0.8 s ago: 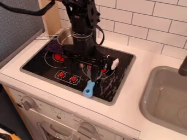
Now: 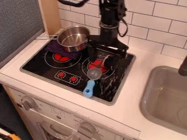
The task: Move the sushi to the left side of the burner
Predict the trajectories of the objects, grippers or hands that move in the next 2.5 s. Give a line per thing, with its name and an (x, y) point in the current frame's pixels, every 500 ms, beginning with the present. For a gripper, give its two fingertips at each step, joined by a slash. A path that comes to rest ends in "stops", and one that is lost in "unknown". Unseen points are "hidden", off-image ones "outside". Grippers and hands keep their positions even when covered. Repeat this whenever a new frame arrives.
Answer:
black and white sushi roll: (111, 63) (105, 59) (100, 55) (83, 56) (57, 60) (37, 64)
black robot gripper: (93, 62)/(113, 70) (92, 60)/(110, 65) (91, 57)/(107, 60) (75, 59)/(91, 62) (49, 65)/(66, 68) (28, 69)/(46, 73)

